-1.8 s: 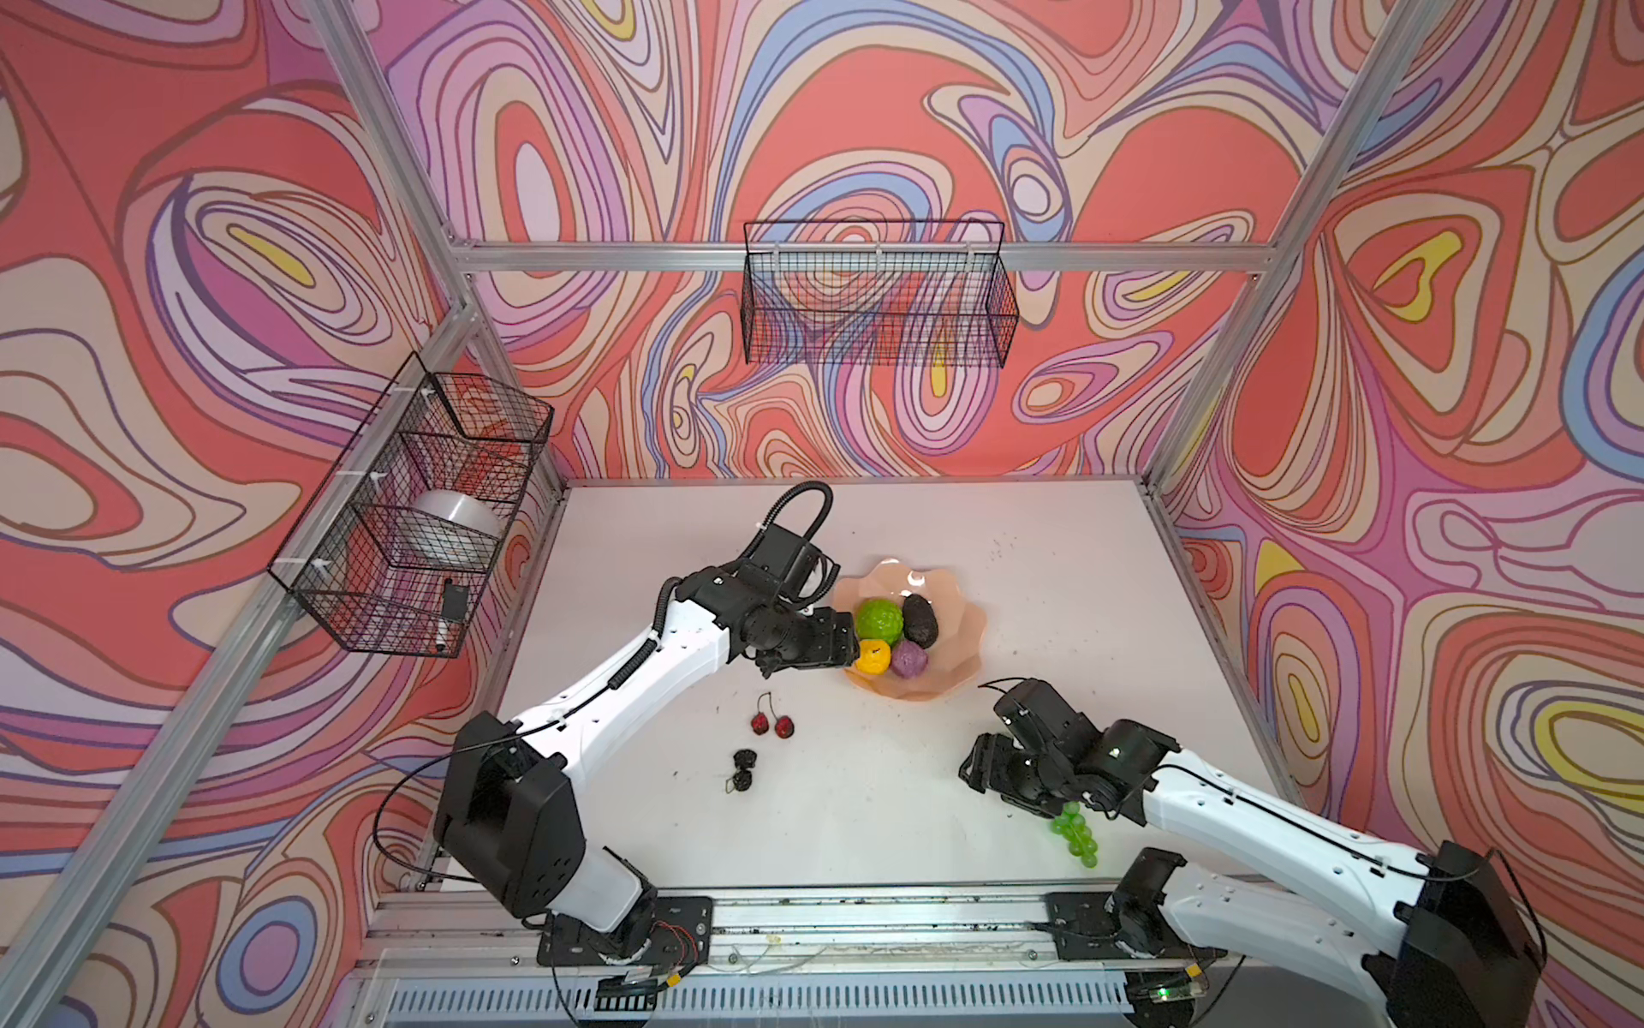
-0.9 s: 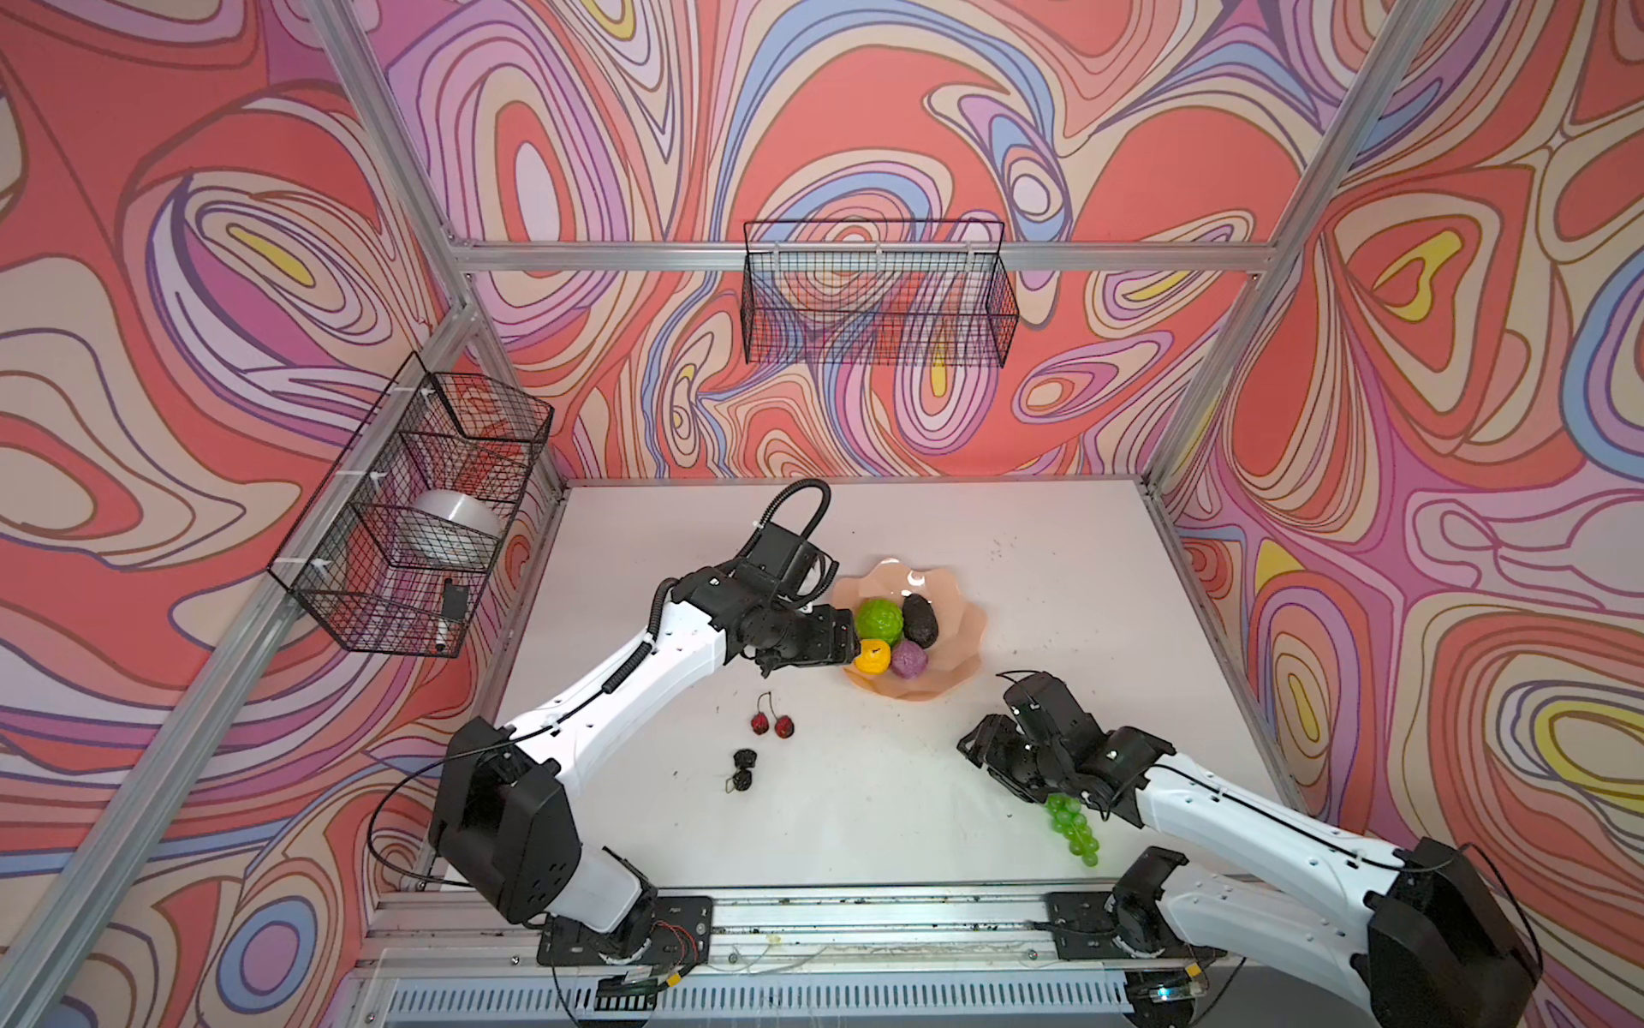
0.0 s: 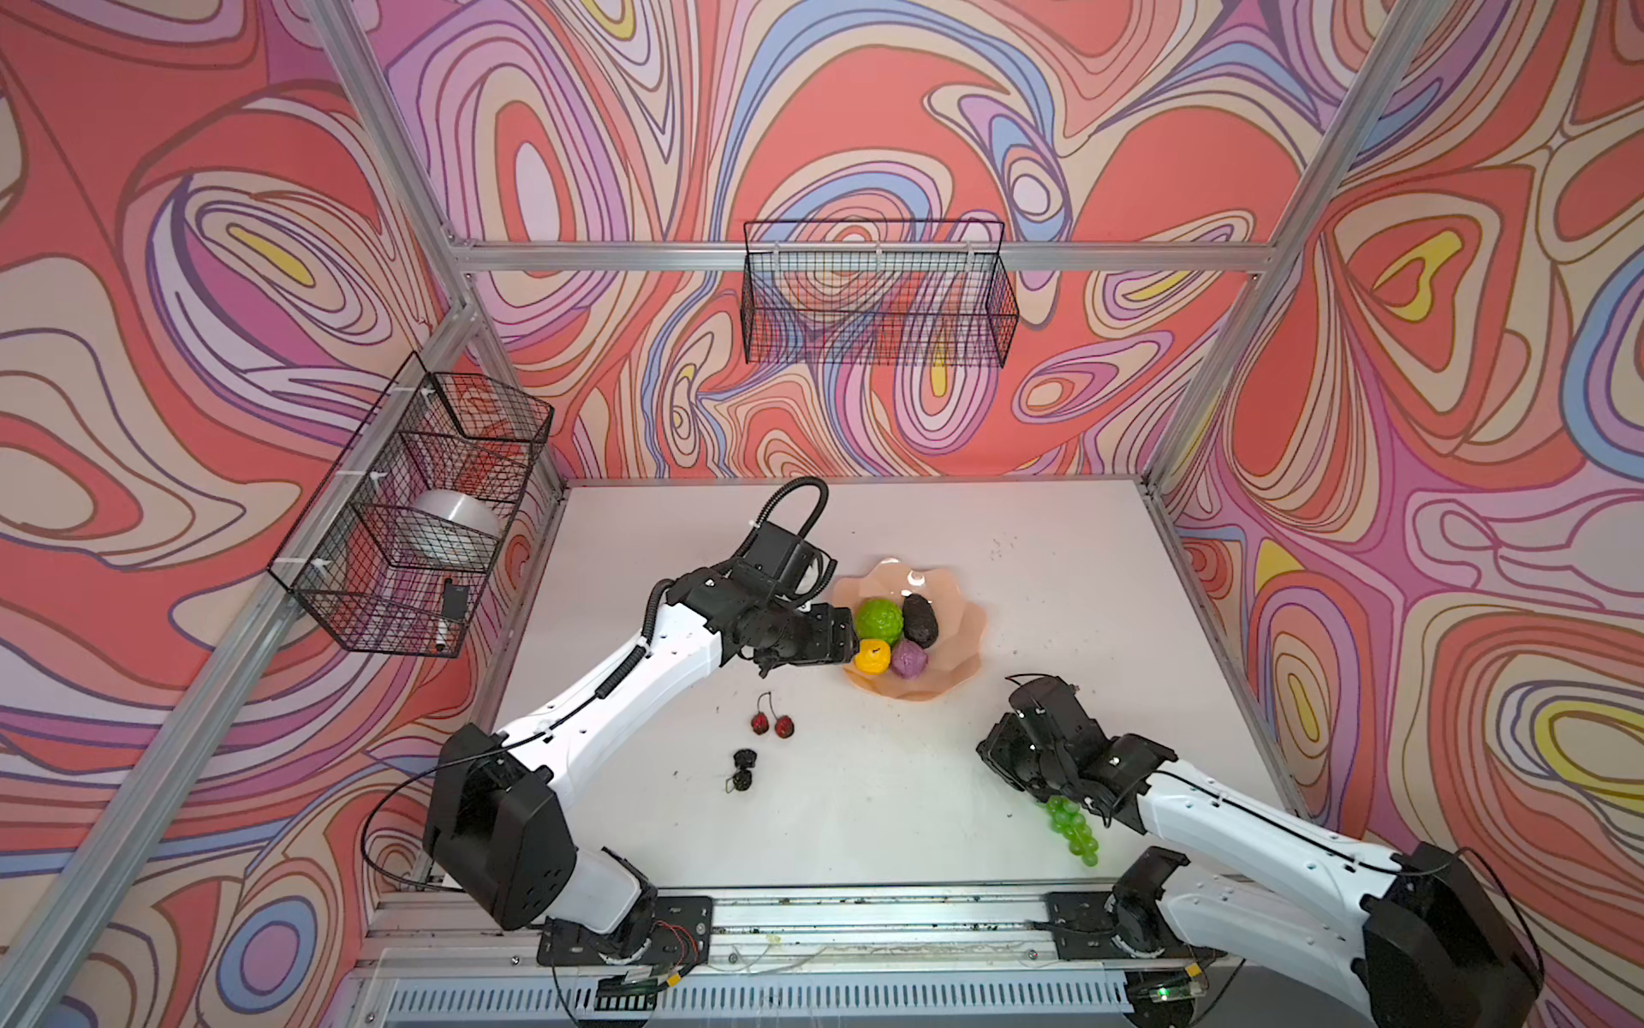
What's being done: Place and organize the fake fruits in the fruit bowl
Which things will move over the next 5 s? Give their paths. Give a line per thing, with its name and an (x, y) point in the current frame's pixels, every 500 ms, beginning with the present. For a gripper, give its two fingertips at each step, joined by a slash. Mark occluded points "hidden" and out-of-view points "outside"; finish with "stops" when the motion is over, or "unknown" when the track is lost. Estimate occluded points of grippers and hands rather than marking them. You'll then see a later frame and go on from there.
green grape bunch: (1069, 825) (1013, 767) (958, 709) (940, 635) (915, 640) (907, 642) (925, 648) (932, 642) (938, 637) stops
robot's right gripper: (980, 747)/(987, 753) (982, 748)/(982, 748) (970, 682)/(971, 682) (949, 616)/(950, 616) (908, 598)/(909, 598) (904, 601)/(905, 601) (919, 609)/(920, 610) (932, 606)/(932, 606) (944, 600)/(945, 600) (938, 589)/(939, 589) (949, 583)/(950, 583)

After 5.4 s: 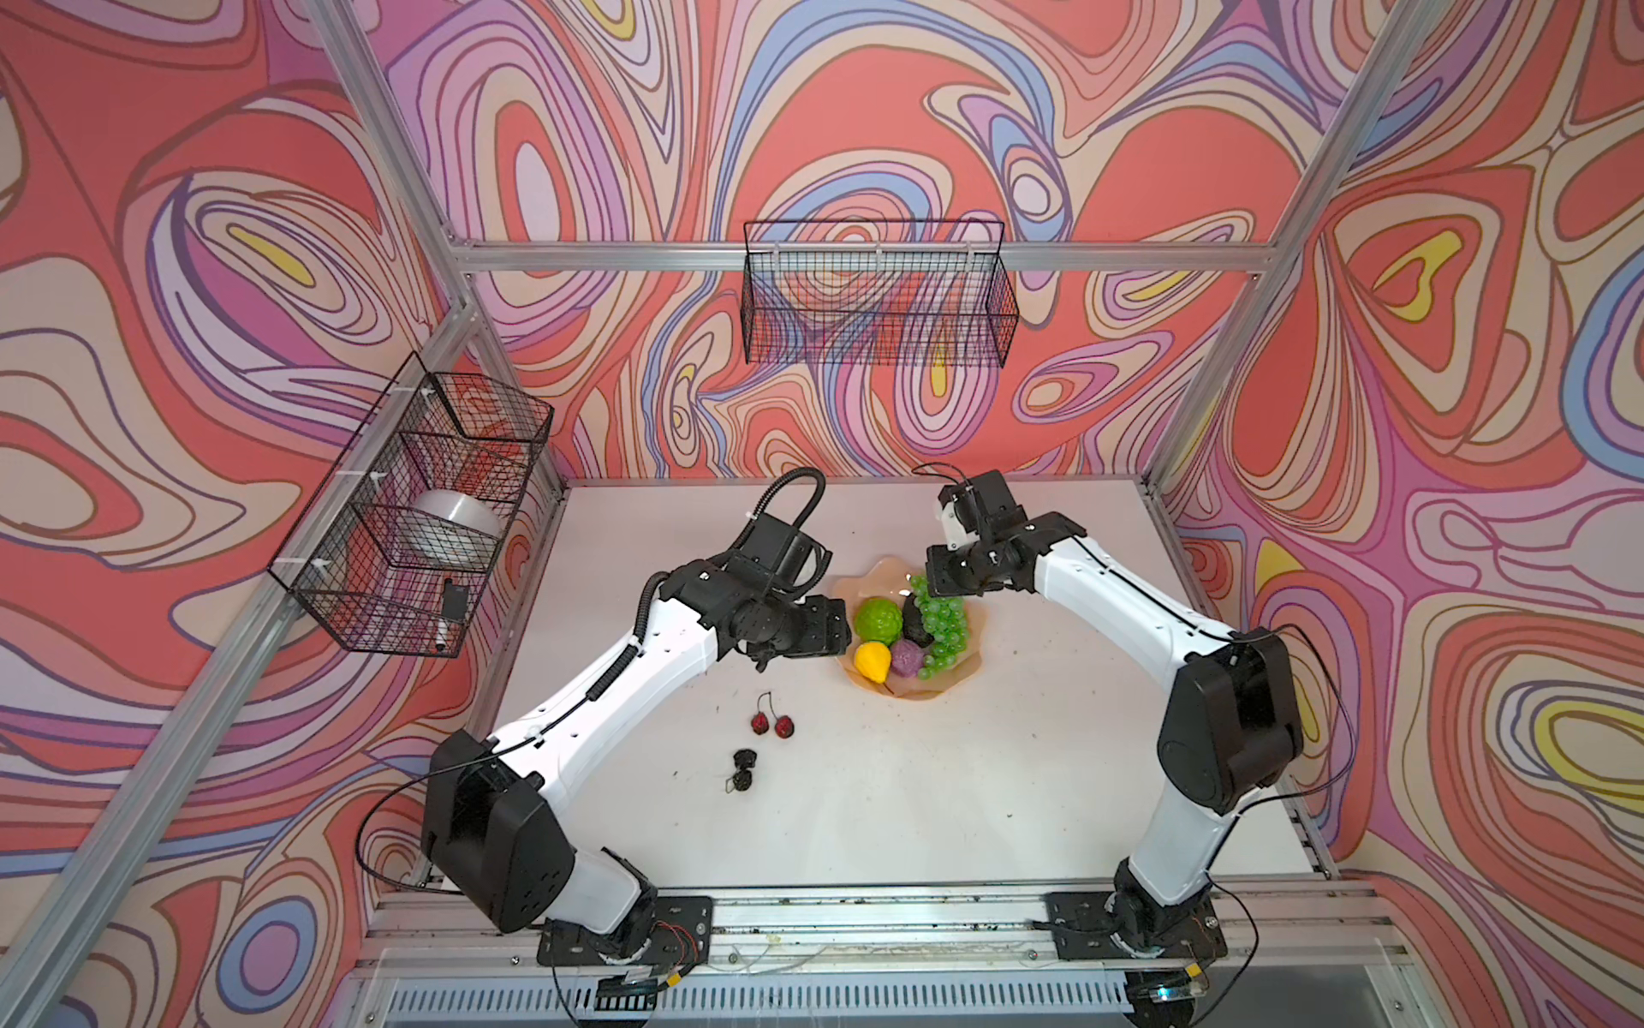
robot's left gripper: (798, 643)/(850, 638) (794, 646)/(847, 642) (794, 646)/(847, 642) (794, 646)/(847, 641) (795, 646)/(847, 641) (795, 647)/(848, 641) (796, 646)/(849, 640) (792, 648)/(846, 643) (790, 649)/(843, 644) (777, 662)/(831, 657) (739, 722)/(792, 718)
robot's right gripper: (933, 579)/(935, 579) (922, 589)/(923, 589) (910, 596)/(911, 596) (898, 603)/(898, 602) (899, 597)/(909, 594) (897, 578)/(932, 568) (959, 578)/(1000, 579) (935, 591)/(968, 593) (921, 592)/(947, 592) (921, 593)/(951, 590) (948, 545)/(984, 540)

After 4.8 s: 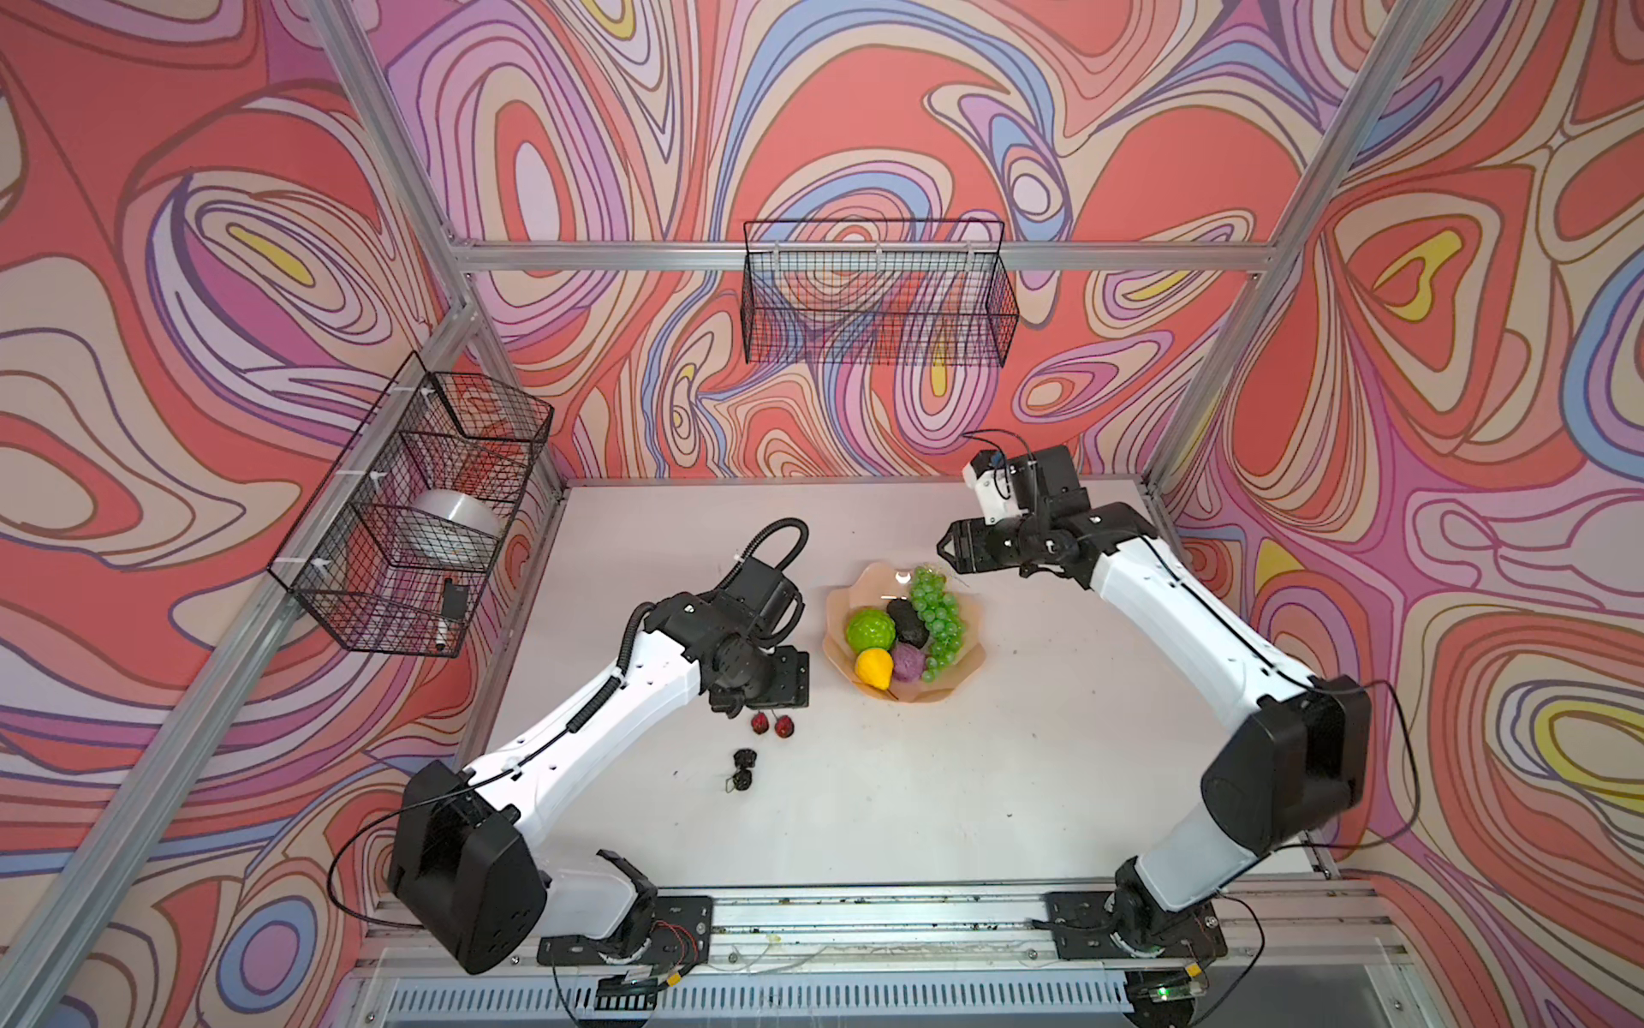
robot's left gripper: (753, 698)/(806, 695) (742, 715)/(795, 711) (765, 712)/(795, 710) (774, 715)/(784, 714) (777, 709)/(778, 709) (754, 706)/(784, 704) (754, 720)/(793, 719) (771, 722)/(784, 722) (768, 714)/(791, 714) (779, 698)/(796, 698) (790, 700)/(790, 700)
robot's right gripper: (939, 549)/(974, 544) (942, 577)/(977, 572) (941, 584)/(974, 581) (939, 587)/(971, 584) (936, 591)/(968, 588) (929, 591)/(960, 588) (925, 595)/(955, 592) stops

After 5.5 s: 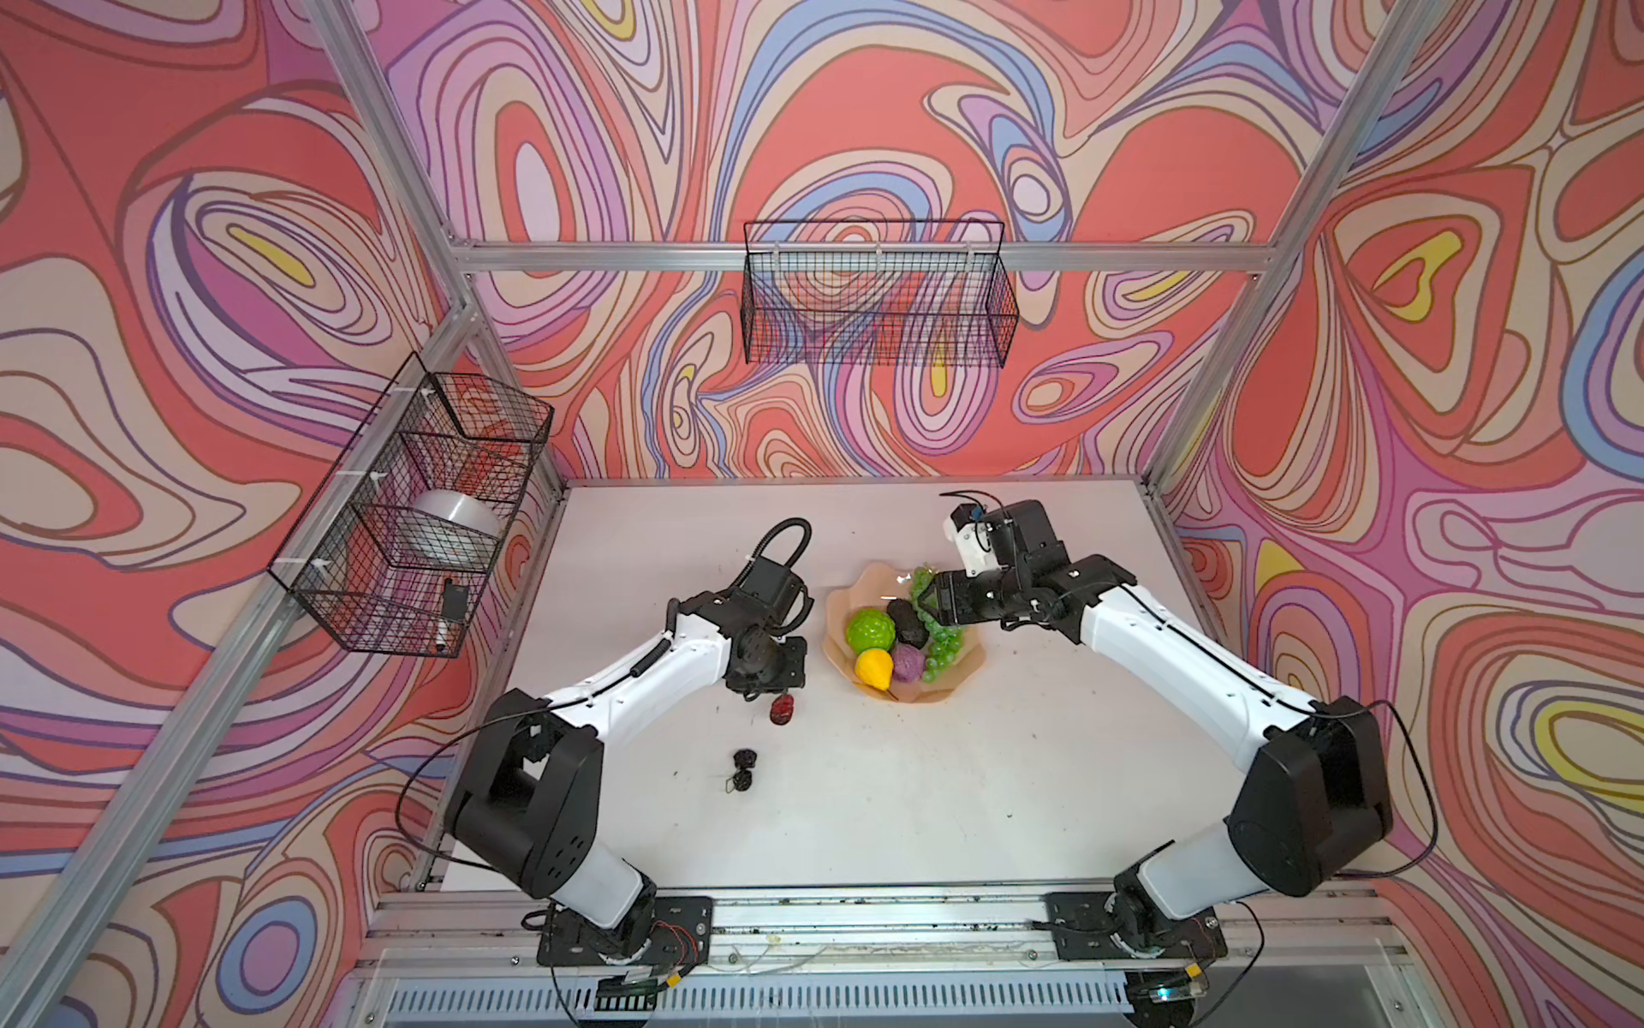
red cherry pair: (781, 707) (810, 681) (839, 655) stops
robot's left gripper: (788, 679)/(789, 679) (842, 604)/(843, 604) (852, 623)/(853, 623) (848, 622)/(870, 621) (804, 607)/(841, 606) (727, 734)/(770, 724) (707, 793)/(740, 779) (720, 788)/(739, 780) (727, 788)/(731, 786) (732, 776)/(733, 776) (742, 731)/(742, 730)

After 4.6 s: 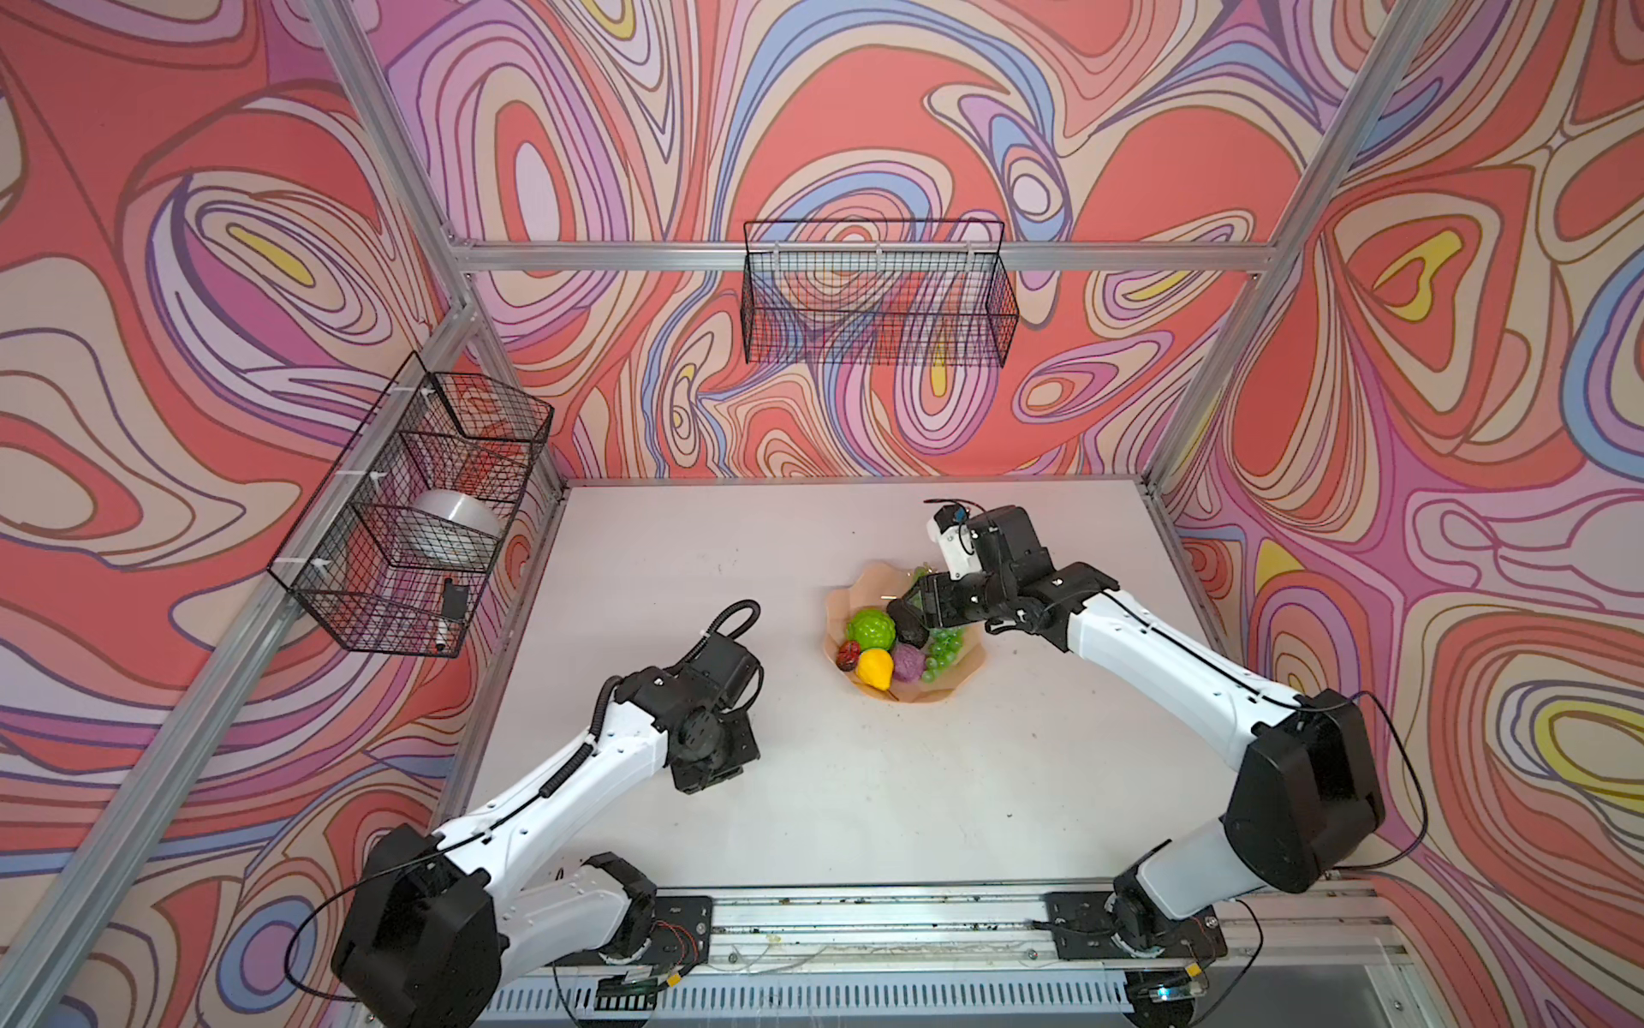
robot's left gripper: (734, 768)/(734, 767) (752, 714)/(753, 713) (822, 631)/(823, 631) (837, 618)/(838, 618) (836, 627)/(837, 627) (833, 635)/(847, 635) (816, 606)/(848, 608) (725, 640)/(791, 637) (640, 659)/(708, 657) (631, 634)/(695, 632) (626, 628)/(687, 624)
robot's right gripper: (903, 601)/(934, 596) (899, 593)/(930, 587) (907, 589)/(938, 583) (912, 600)/(944, 595) (913, 603)/(945, 597) (913, 603)/(945, 597) (916, 597)/(948, 592) (956, 563)/(1016, 553) (1037, 562)/(1106, 561) (1040, 607)/(1100, 611) (1034, 597)/(1093, 601)

